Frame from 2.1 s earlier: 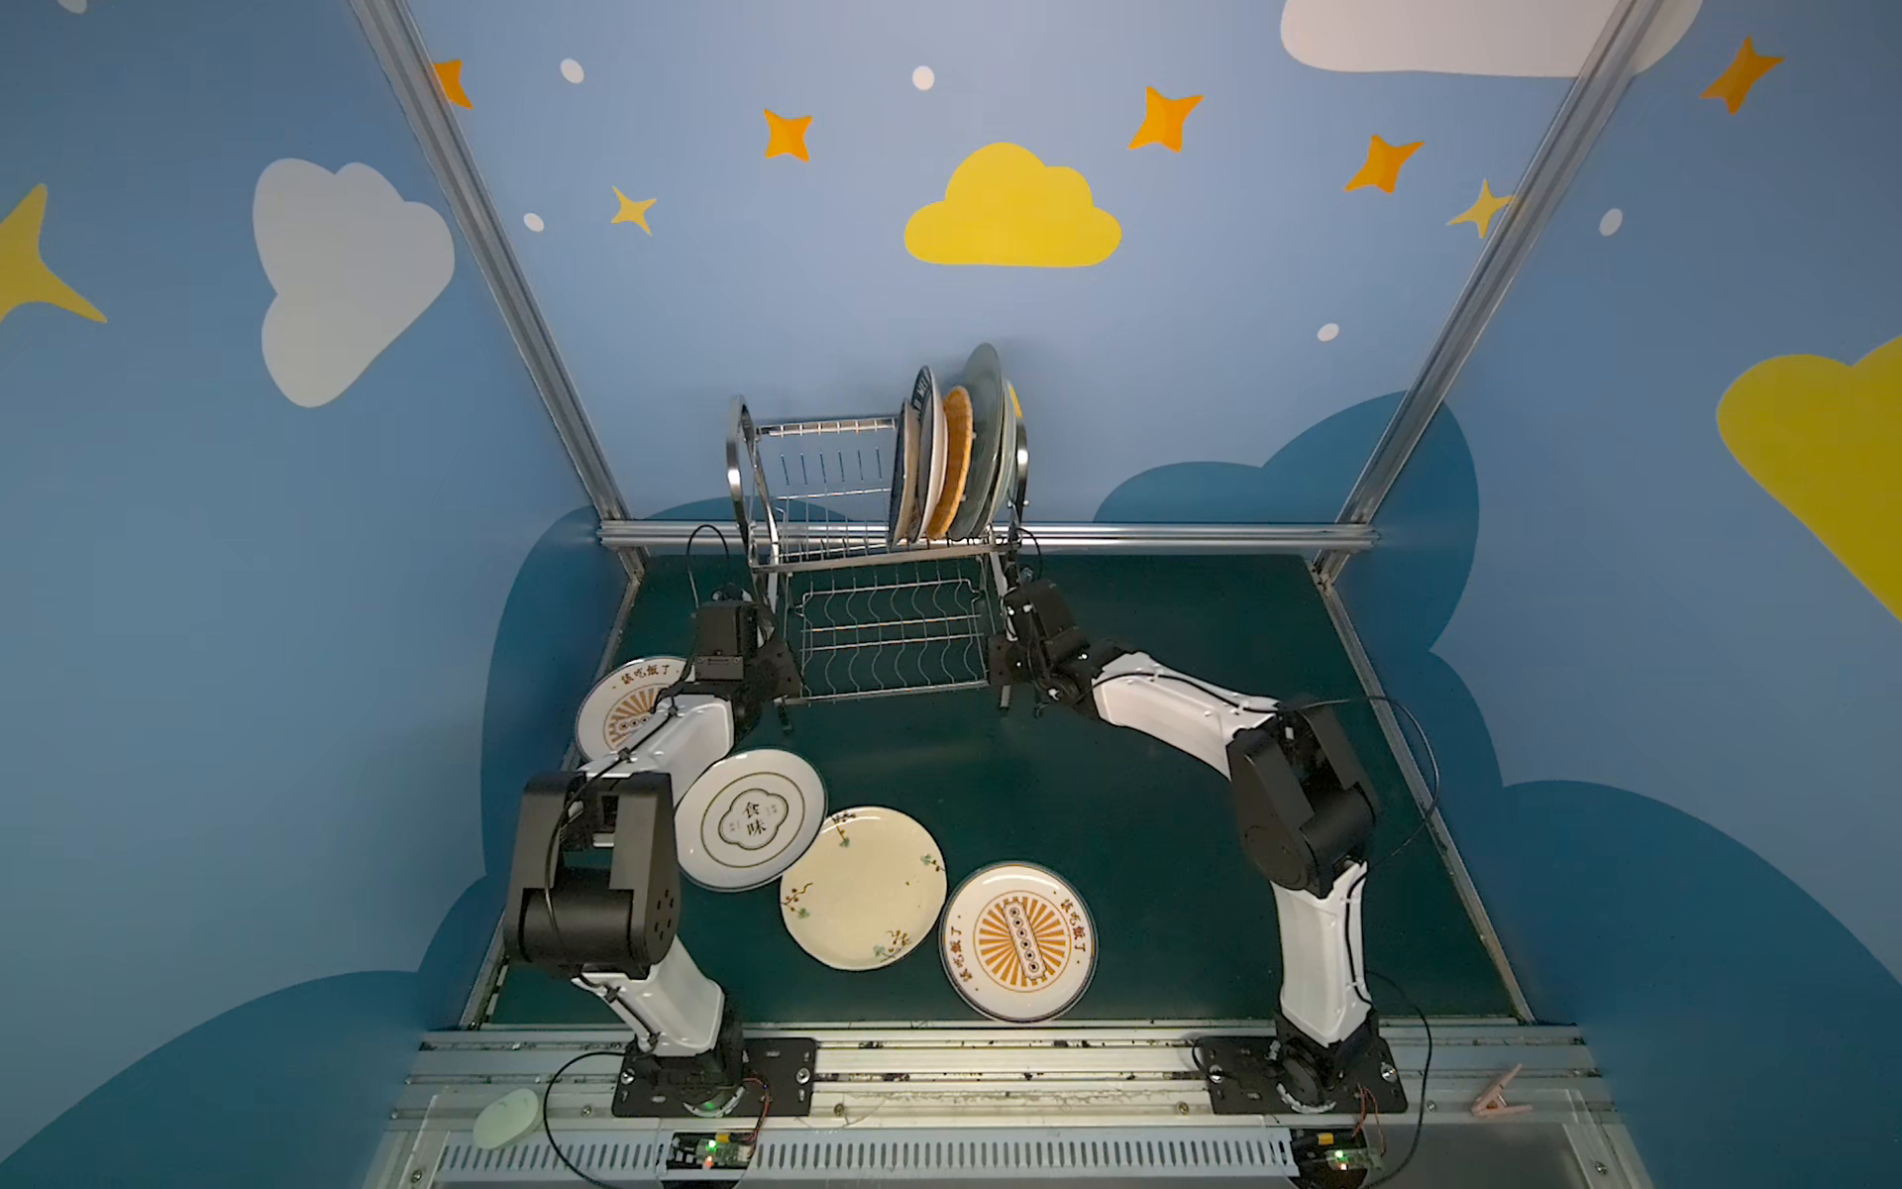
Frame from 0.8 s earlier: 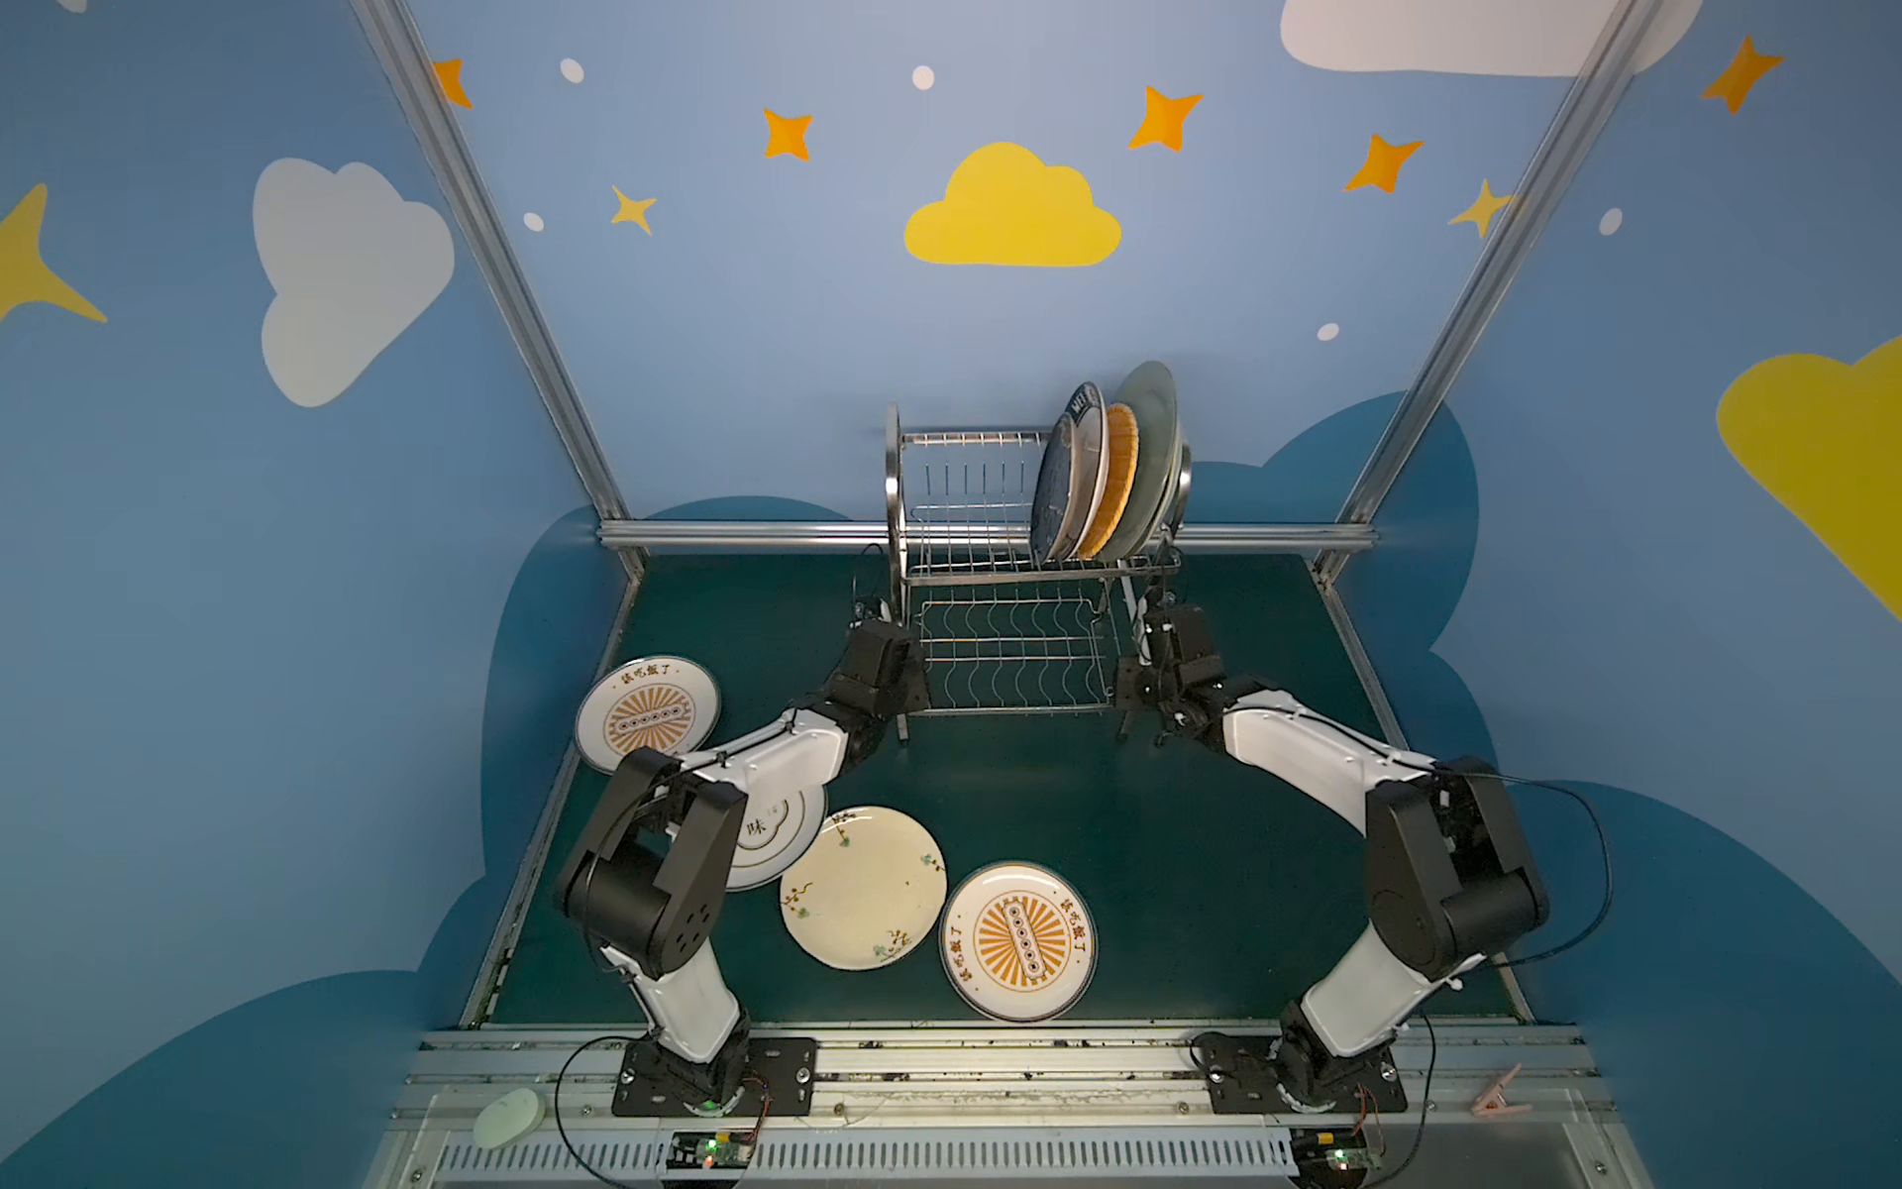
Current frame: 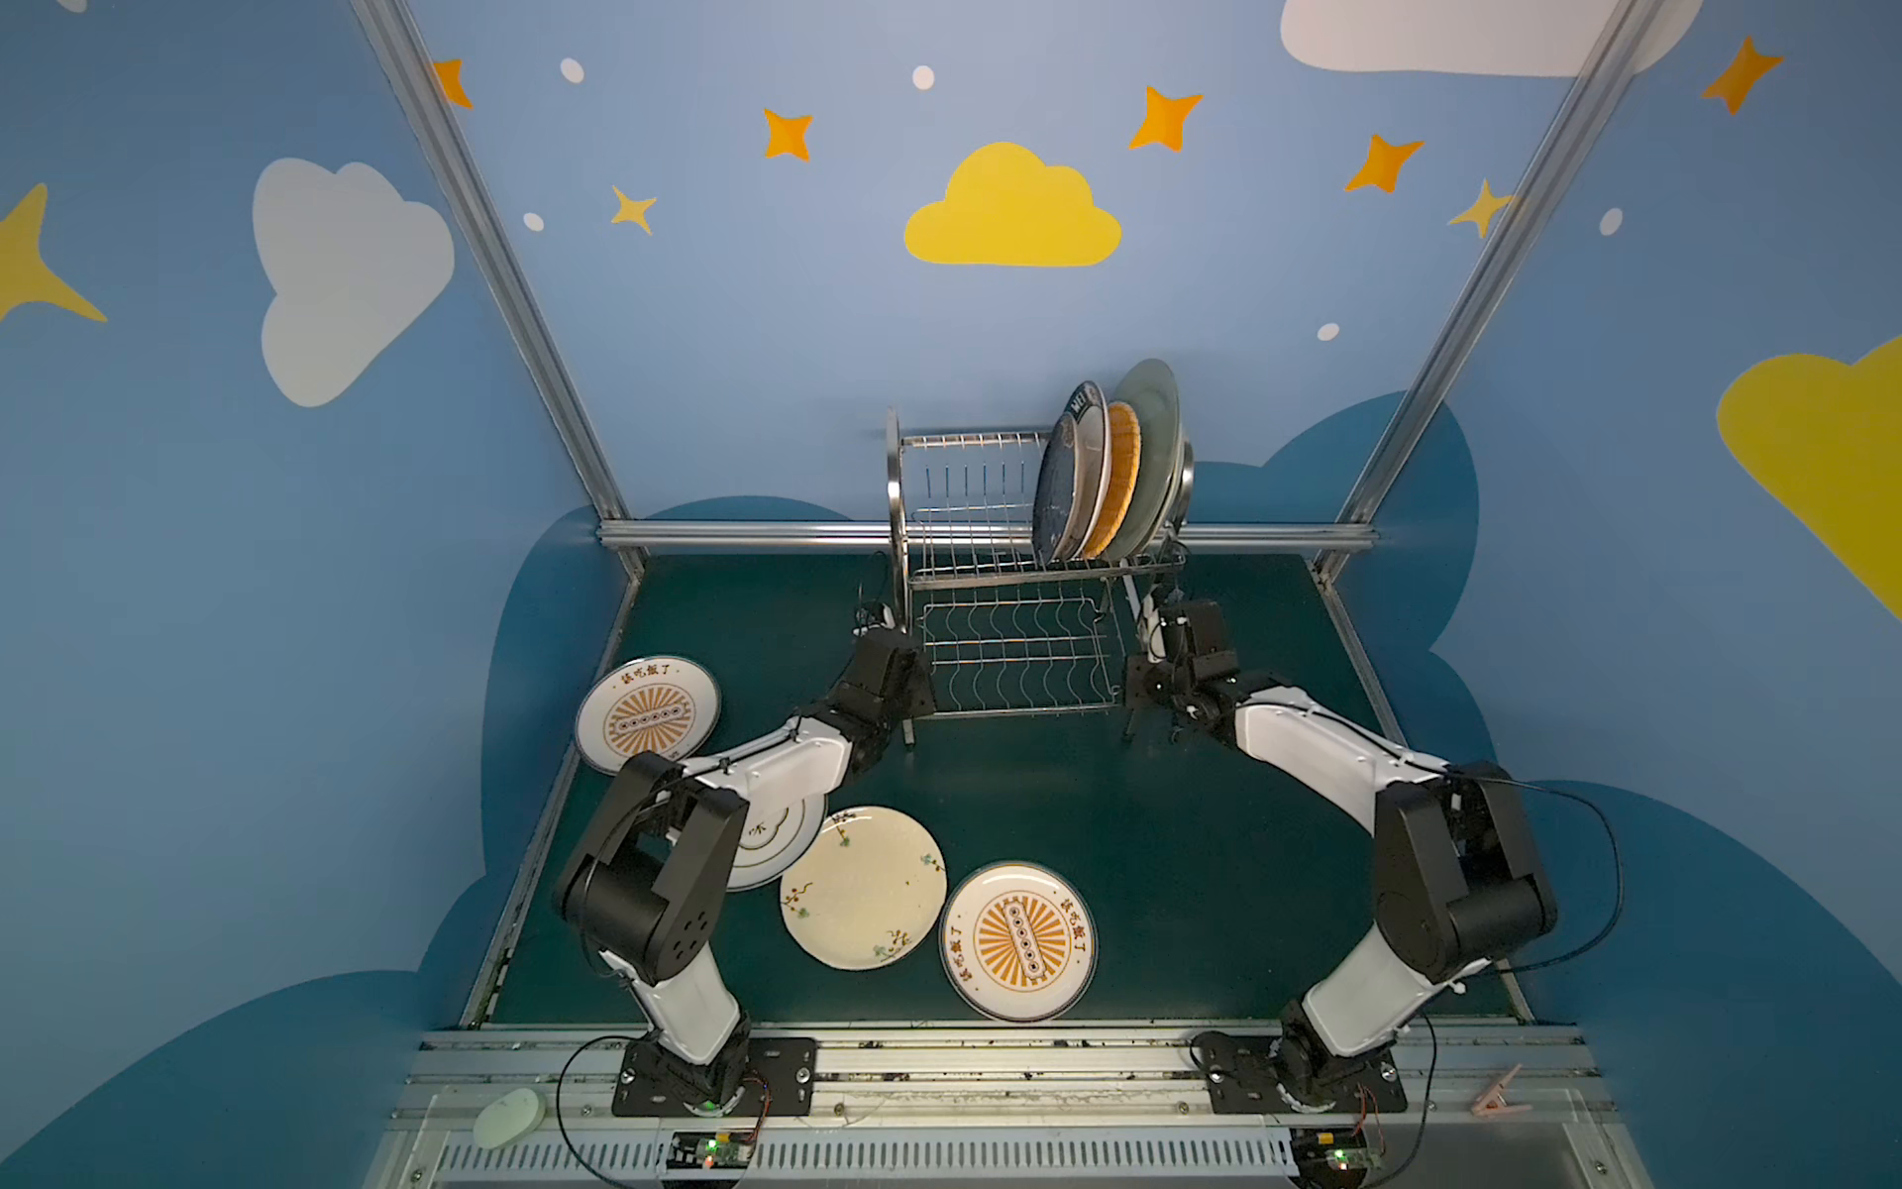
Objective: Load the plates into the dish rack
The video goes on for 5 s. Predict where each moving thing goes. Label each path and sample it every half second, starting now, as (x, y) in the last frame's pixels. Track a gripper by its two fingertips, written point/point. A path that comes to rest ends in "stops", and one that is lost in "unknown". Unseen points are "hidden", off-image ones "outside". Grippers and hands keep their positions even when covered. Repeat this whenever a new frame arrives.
left gripper: (906, 681)/(930, 702) (905, 681)/(930, 703) (902, 677)/(930, 702) (874, 676)/(900, 709) (894, 676)/(908, 716) (937, 685)/(933, 731) (928, 715)/(909, 767) (899, 735)/(880, 791) (871, 755)/(850, 814) stops
right gripper: (1138, 666)/(1132, 699) (1145, 663)/(1139, 695) (1153, 659)/(1146, 693) (1168, 660)/(1156, 696) (1177, 673)/(1166, 711) (1162, 644)/(1164, 690) (1117, 563)/(1135, 612) (1086, 536)/(1104, 573) (1055, 508)/(1073, 535) stops

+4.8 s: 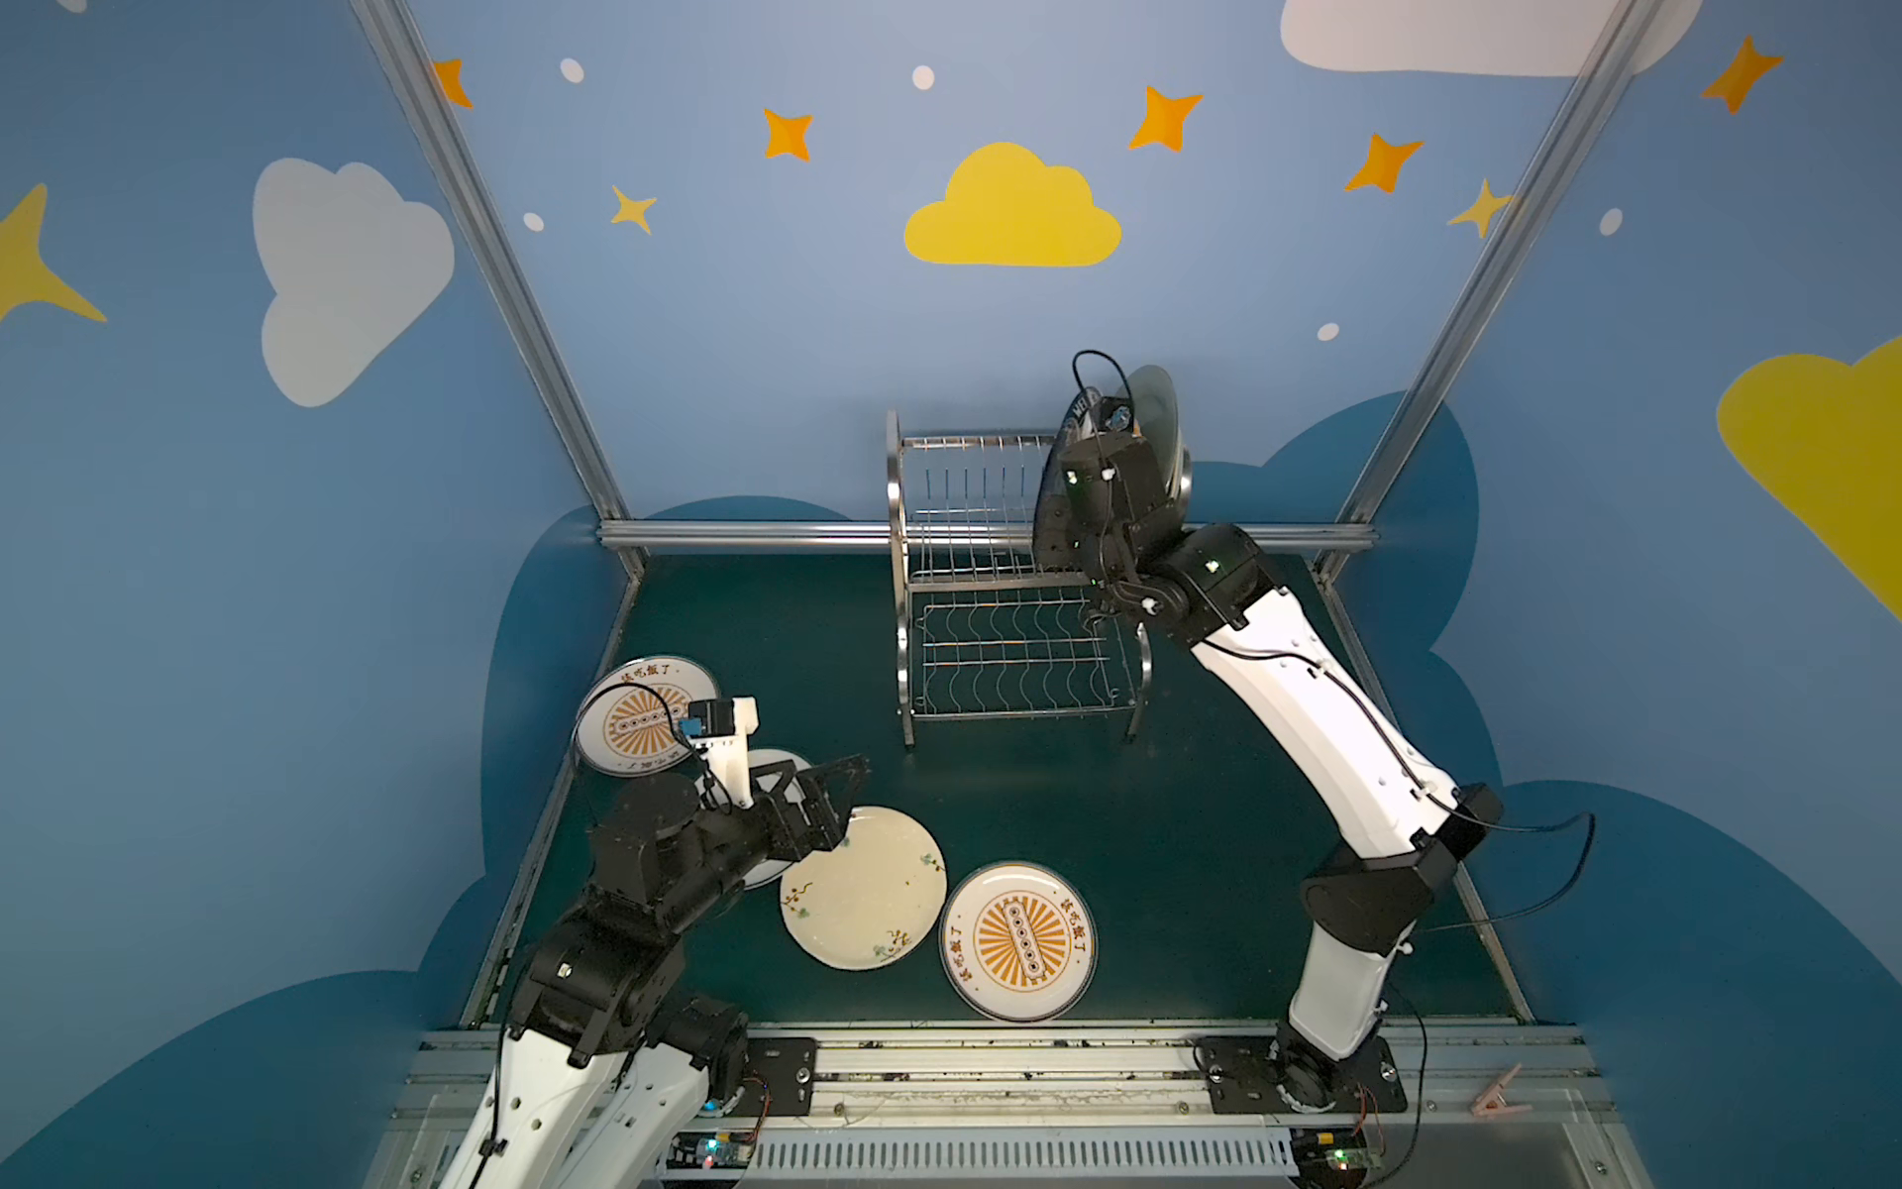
white plate with orange sunburst: (1016, 942) (1016, 942) (1016, 942) (1016, 942) (1016, 942) (1016, 942) (1018, 942) (1022, 940) (1053, 941) (1076, 942) (1082, 942)
left gripper: (865, 761)/(847, 817) (865, 761)/(847, 817) (865, 761)/(847, 817) (866, 762)/(848, 818) (883, 783)/(859, 832) (937, 843)/(908, 881) (981, 897)/(961, 932) (1012, 926)/(994, 959) (1053, 910)/(1037, 941) (1059, 897)/(1042, 921) (1045, 902)/(1029, 918)
right gripper: (1055, 511)/(1070, 535) (1055, 517)/(1067, 538) (1052, 511)/(1070, 541) (1050, 516)/(1062, 558) (1063, 546)/(1072, 594) (1085, 622)/(1097, 673) (1087, 698)/(1102, 744) (1085, 725)/(1100, 769) (1093, 732)/(1108, 777) (1107, 740)/(1120, 786) (1112, 748)/(1126, 796)

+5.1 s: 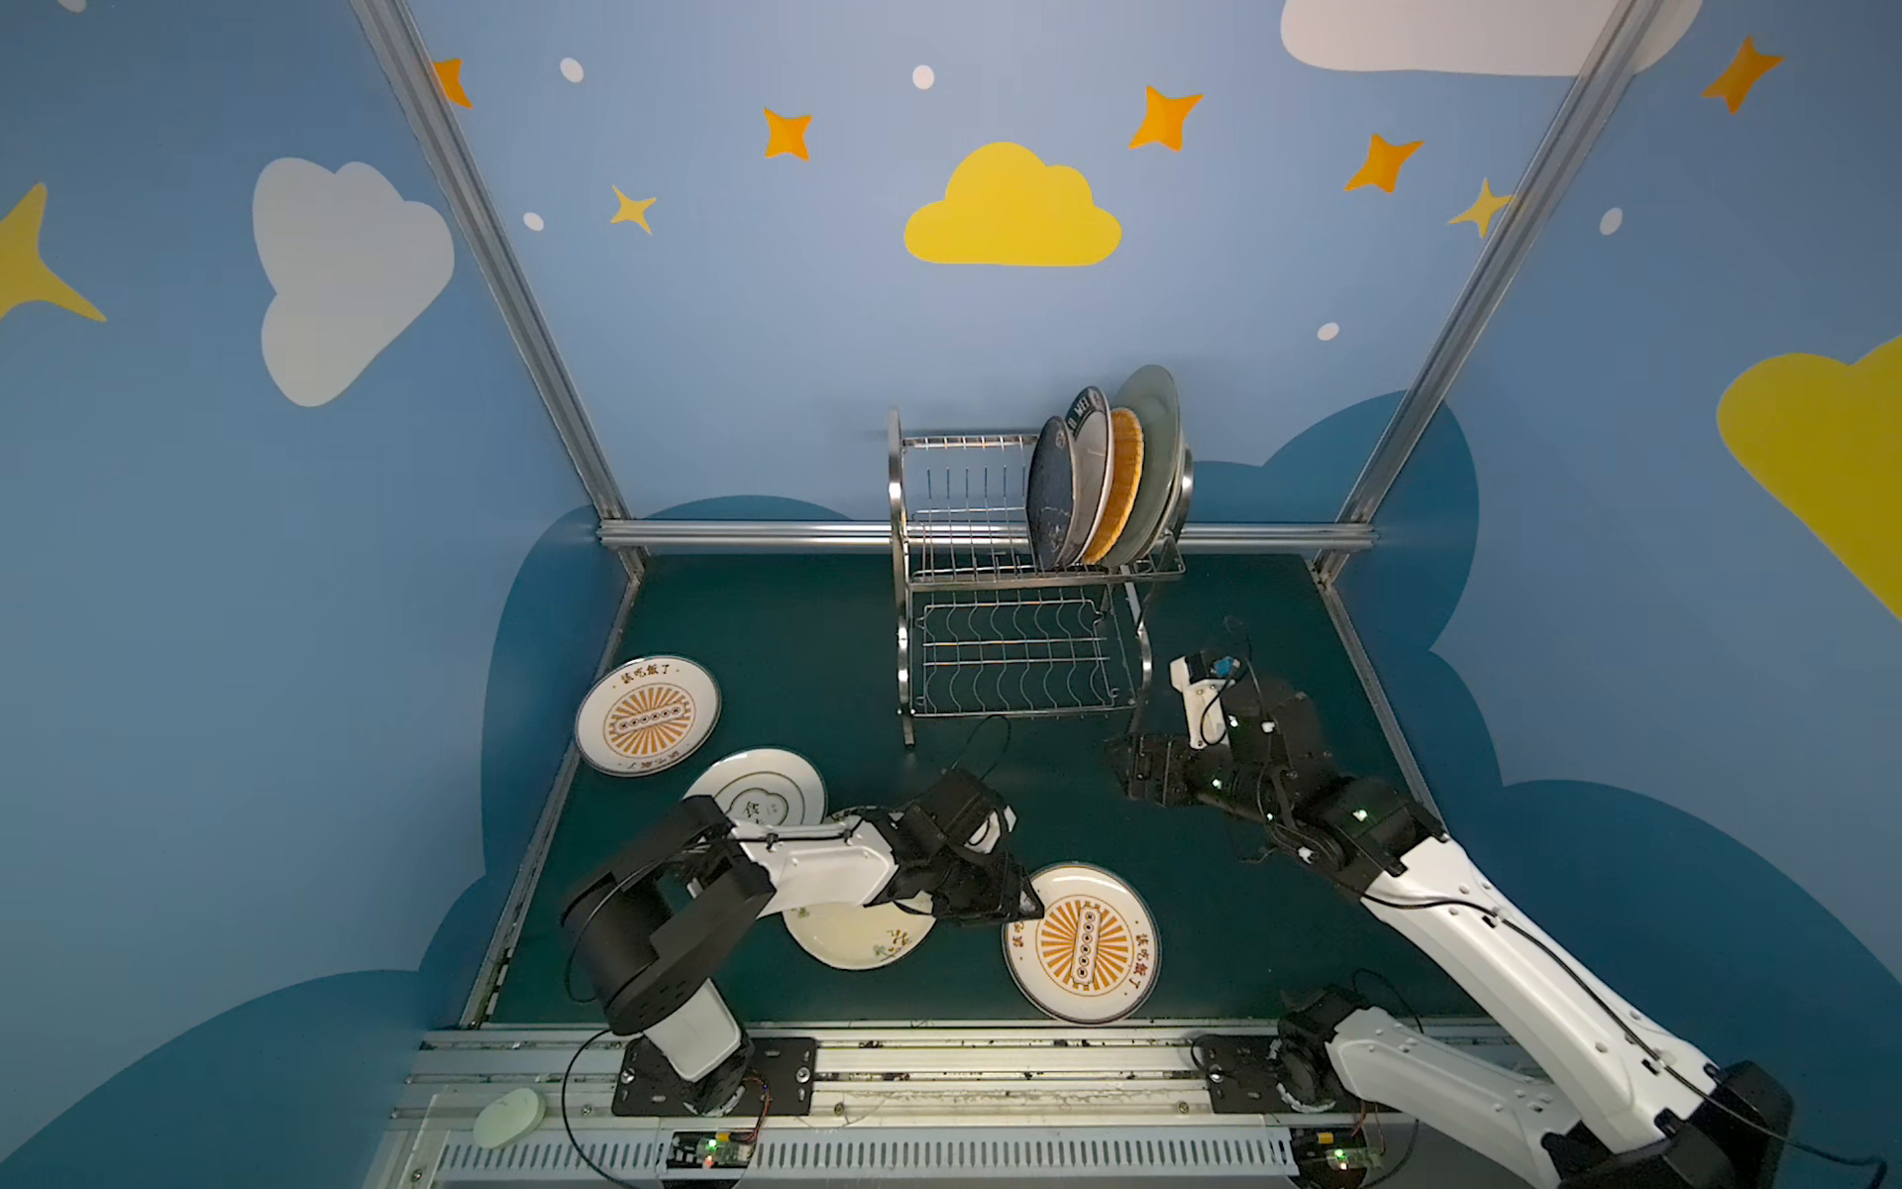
white plate with orange sunburst: (1082, 942) (1082, 942) (1091, 942) (1079, 851) (1046, 743) (1004, 702) (999, 693) (993, 693) (1012, 701) (1048, 711) (1054, 700)
left gripper: (1043, 904)/(1028, 919) (1034, 904)/(1025, 916) (1034, 907)/(1028, 916) (1020, 838)/(1016, 847) (984, 761)/(981, 770) (951, 734)/(948, 743) (945, 728)/(942, 737) (942, 728)/(939, 737) (916, 725)/(923, 741) (866, 718)/(894, 743) (873, 749)/(870, 793)
right gripper: (1112, 749)/(1126, 797) (1106, 755)/(1123, 803) (1100, 758)/(1120, 806) (1124, 742)/(1141, 789) (1132, 731)/(1144, 782) (1064, 731)/(1085, 773) (1034, 719)/(1049, 755) (1037, 714)/(1046, 733) (1057, 720)/(1066, 734) (1096, 731)/(1102, 743) (1110, 719)/(1118, 733)

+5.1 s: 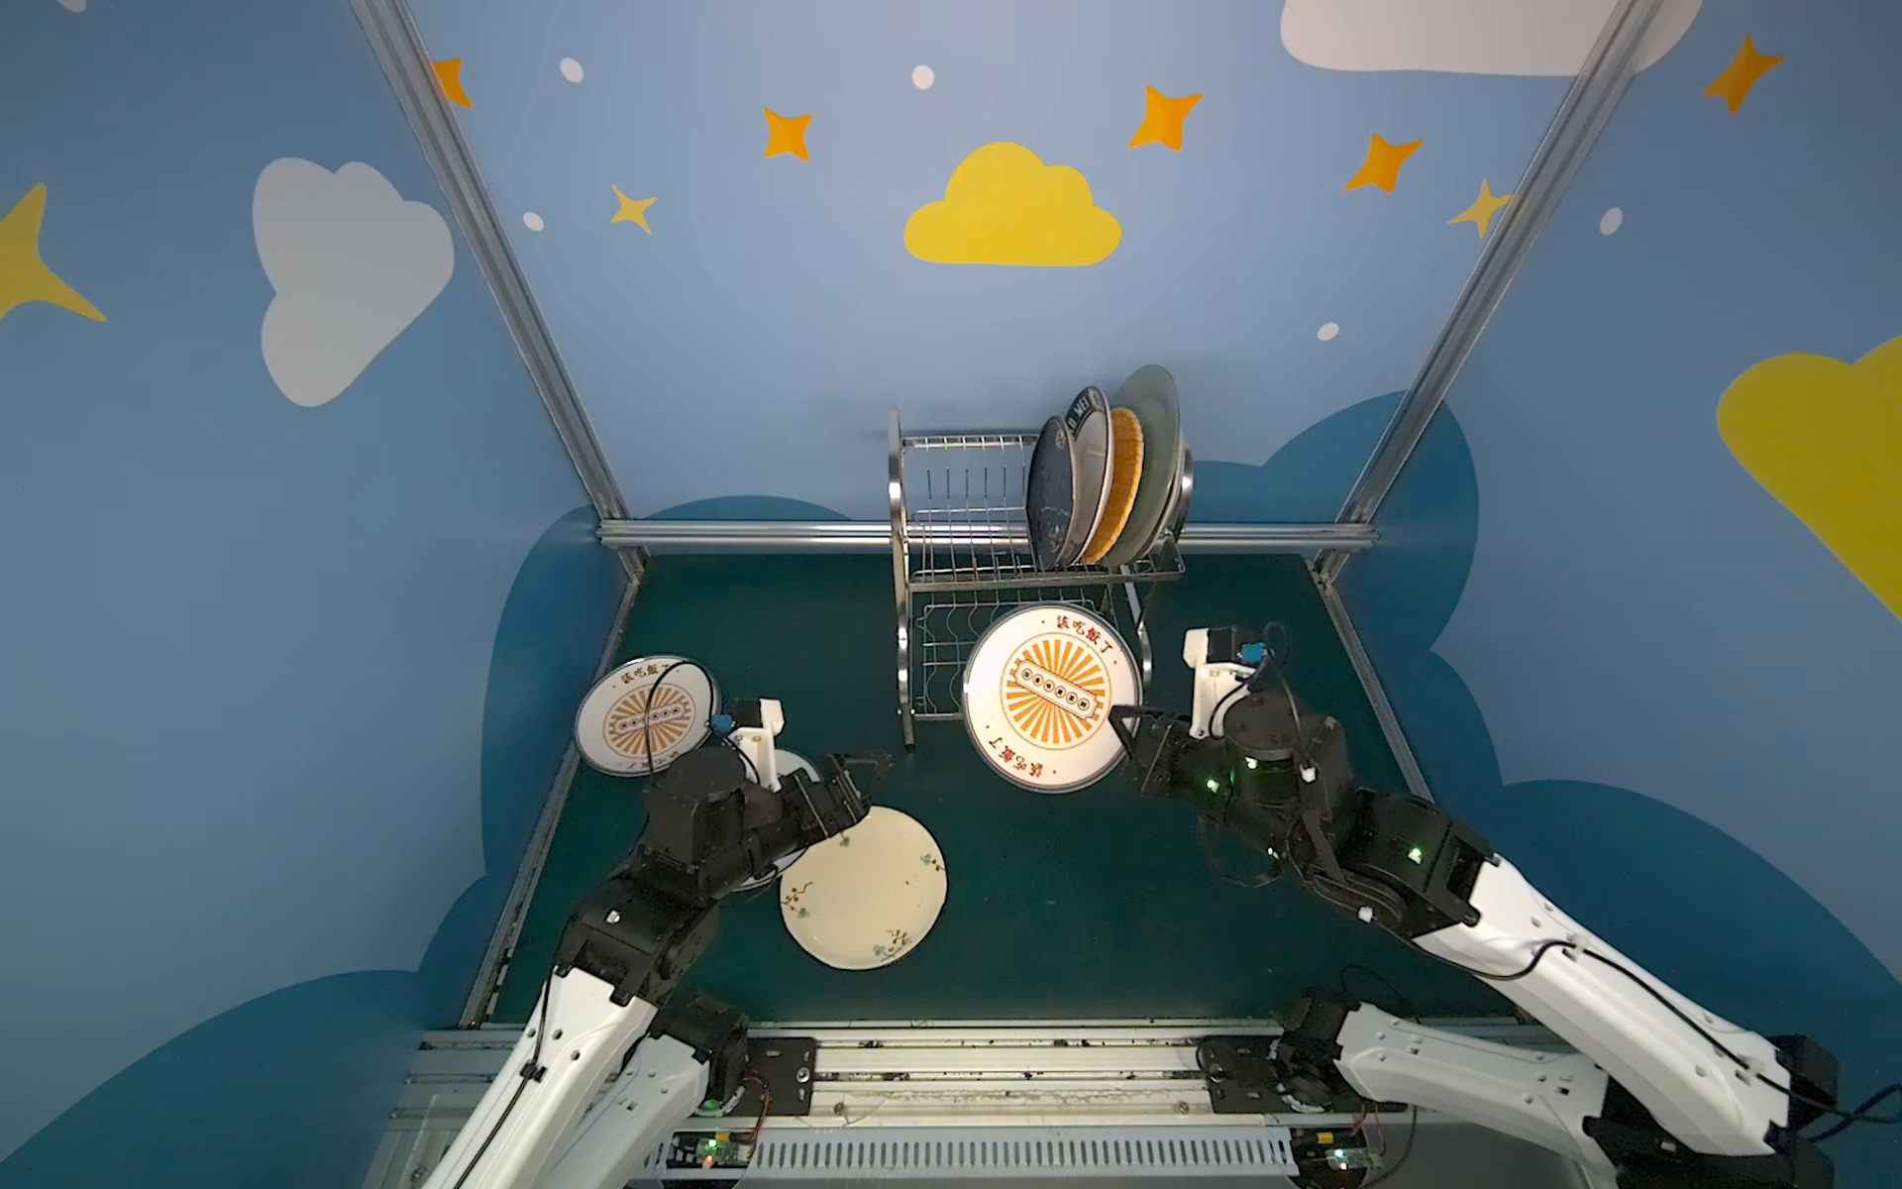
white plate with orange sunburst: (1052, 696) (1022, 573) (999, 470) (1004, 448) (1017, 457) (1028, 471) (1031, 482) stops
left gripper: (880, 761)/(865, 811) (873, 777)/(852, 838) (867, 792)/(840, 861) stops
right gripper: (1112, 713)/(1120, 728) (1077, 599)/(1086, 614) (1041, 506)/(1051, 520) (1010, 497)/(1022, 505) (1013, 501)/(1025, 507) (1019, 511)/(1031, 517) (1020, 520)/(1032, 526) stops

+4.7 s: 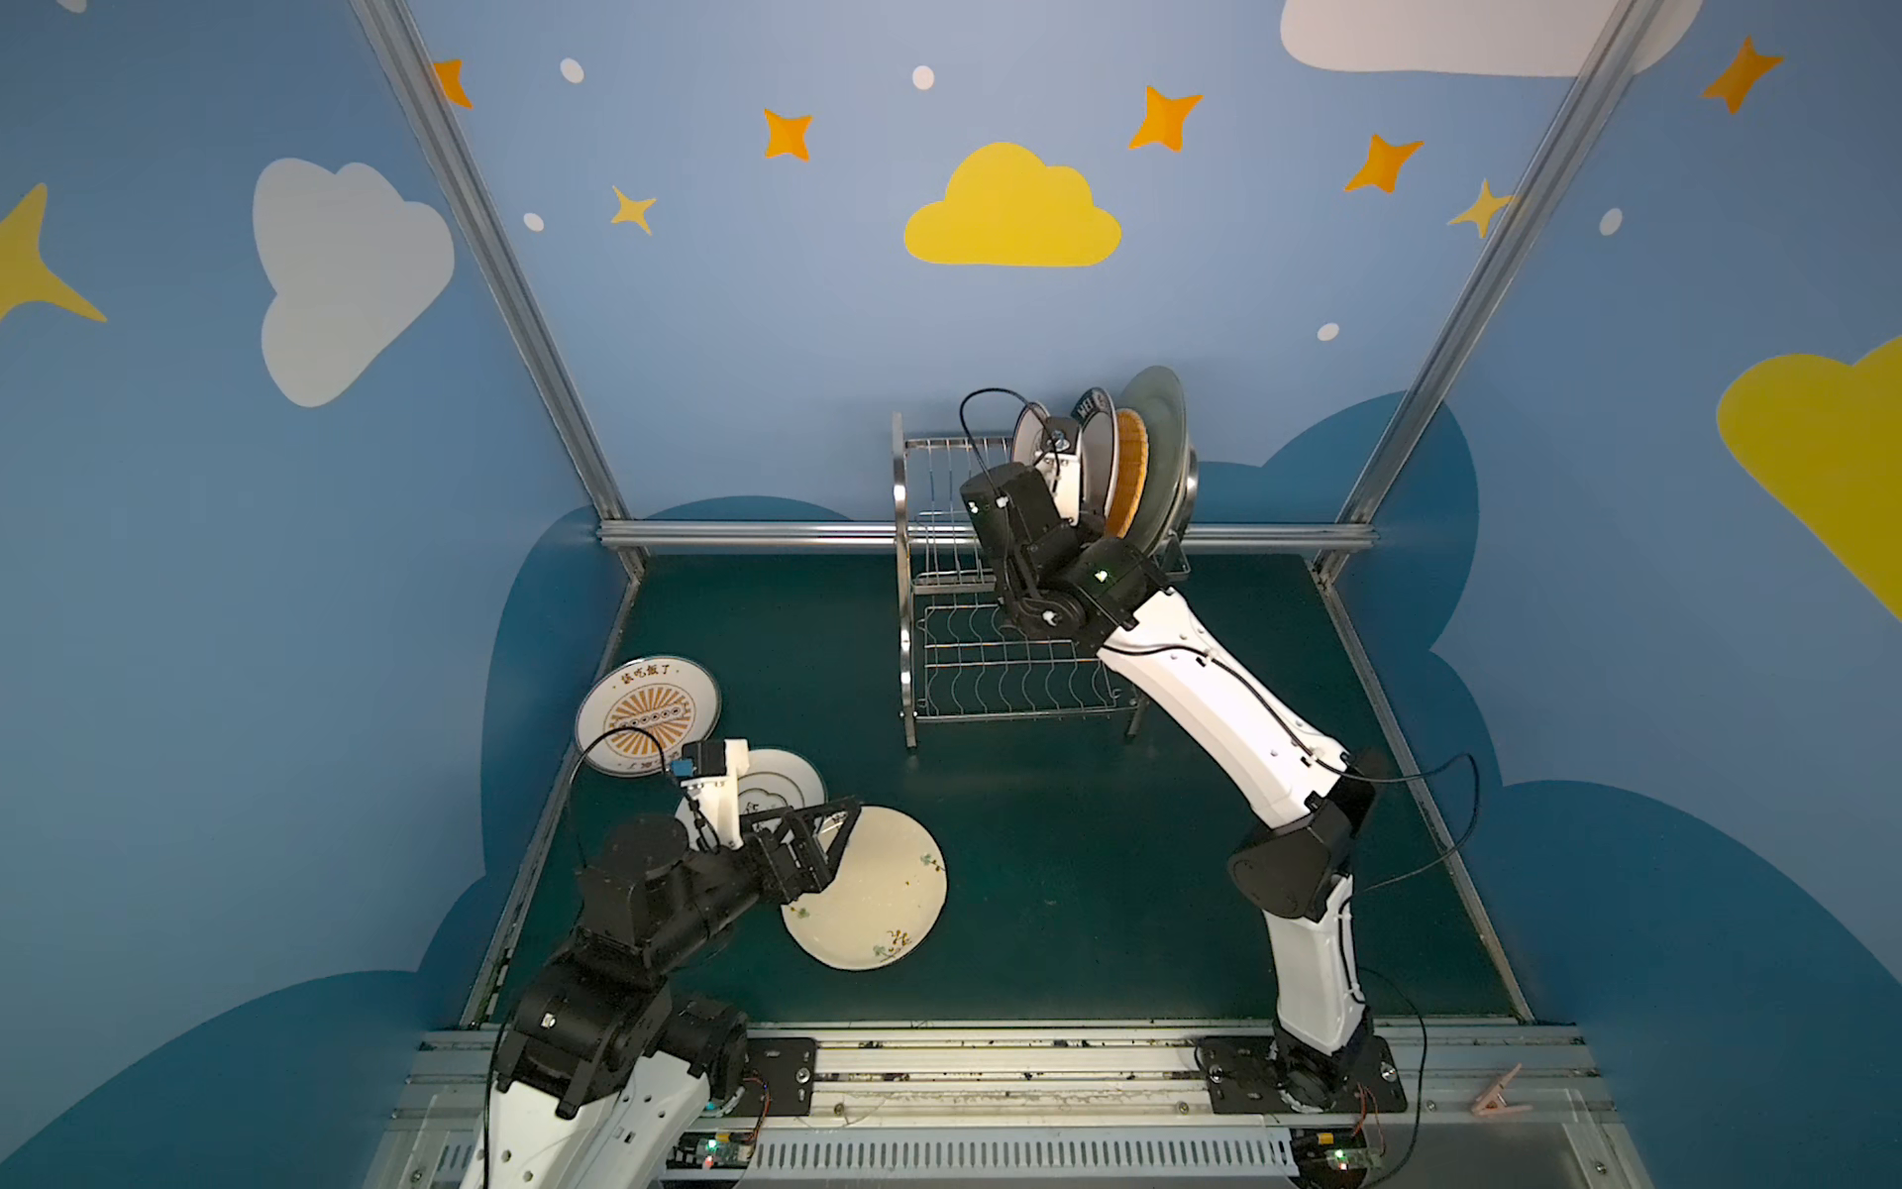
left gripper: (859, 803)/(832, 871) (859, 803)/(832, 871) (857, 803)/(832, 871) (856, 803)/(832, 871) (856, 803)/(832, 871) (856, 803)/(832, 871) (866, 789)/(842, 847) (877, 776)/(853, 823) (893, 740)/(895, 776) (909, 704)/(936, 728) (918, 693)/(942, 710)
right gripper: (1028, 523)/(1040, 529) (1028, 523)/(1043, 529) (1021, 525)/(1041, 531) (1013, 526)/(1043, 532) (1016, 526)/(1049, 535) (1016, 532)/(1052, 544) (1046, 583)/(1073, 618) (1076, 633)/(1094, 693) (1107, 649)/(1113, 697) (1138, 666)/(1132, 702) (1135, 669)/(1132, 693)

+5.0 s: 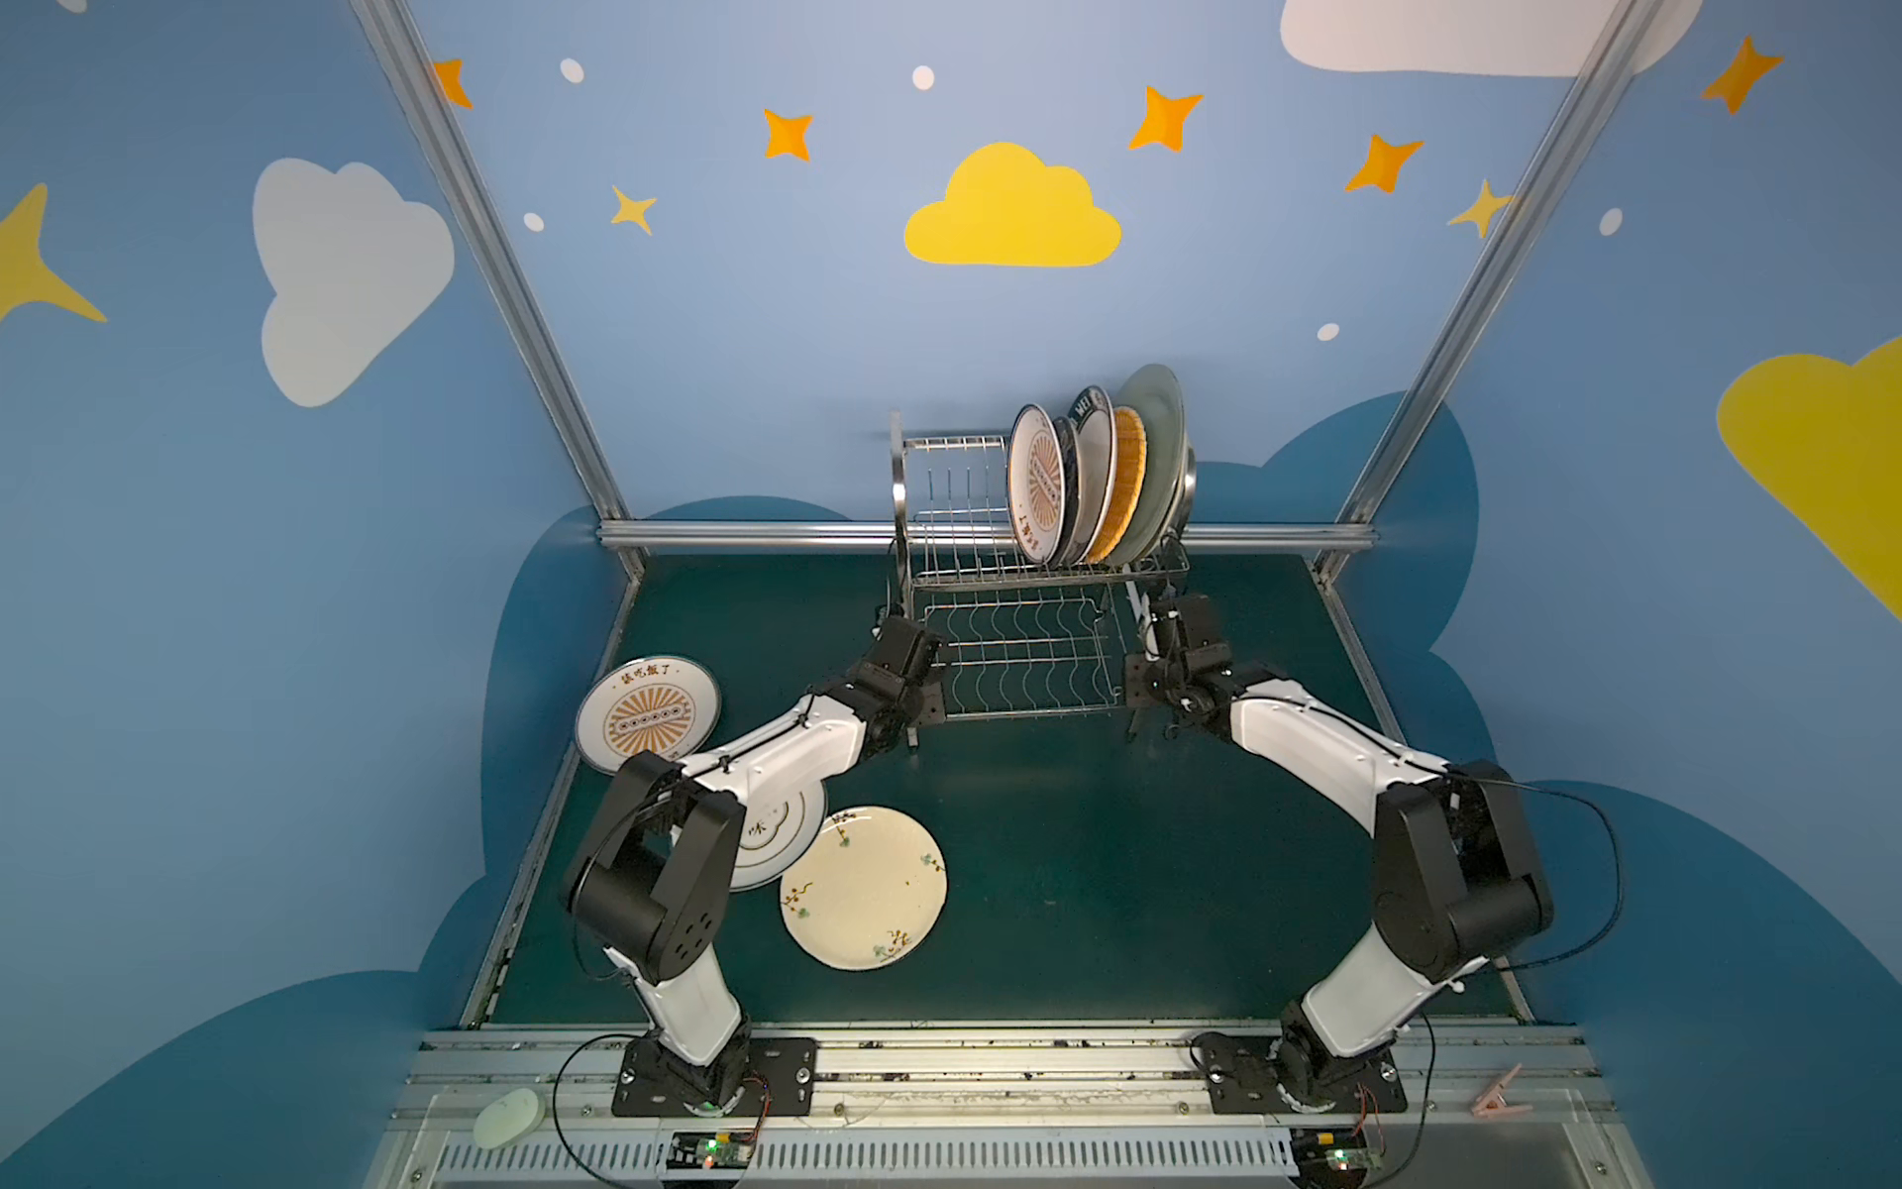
metal two-tier dish rack: (1037, 580) (1043, 574) (1081, 578) (1105, 586) stops
white plate with orange sunburst: (1037, 485) (1043, 482) (1087, 483) (1111, 490) stops
large grey-green plate: (1147, 467) (1150, 461) (1197, 465) (1223, 470) stops
orange plate: (1114, 487) (1120, 482) (1164, 486) (1190, 491) stops
white plate with dark rim: (1091, 476) (1097, 473) (1137, 474) (1164, 482) stops
dark blue plate: (1058, 493) (1064, 487) (1105, 492) (1131, 497) stops
left gripper: (918, 693)/(942, 710) (927, 699)/(942, 707) (964, 703)/(980, 712) (984, 708)/(1004, 719) (985, 698)/(1013, 715) (963, 686)/(994, 712) (881, 737)/(909, 771) (766, 816)/(796, 847) (731, 840)/(750, 868) (722, 847)/(731, 875) (724, 852)/(731, 872)
right gripper: (1135, 669)/(1132, 693) (1141, 669)/(1141, 684) (1179, 673)/(1179, 688) (1205, 676)/(1203, 693) (1224, 663)/(1220, 692) (1229, 647)/(1221, 686) (1202, 670)/(1201, 712) (1155, 720)/(1163, 764) (1100, 748)/(1116, 789) (1063, 759)/(1086, 800) (1056, 758)/(1080, 800)

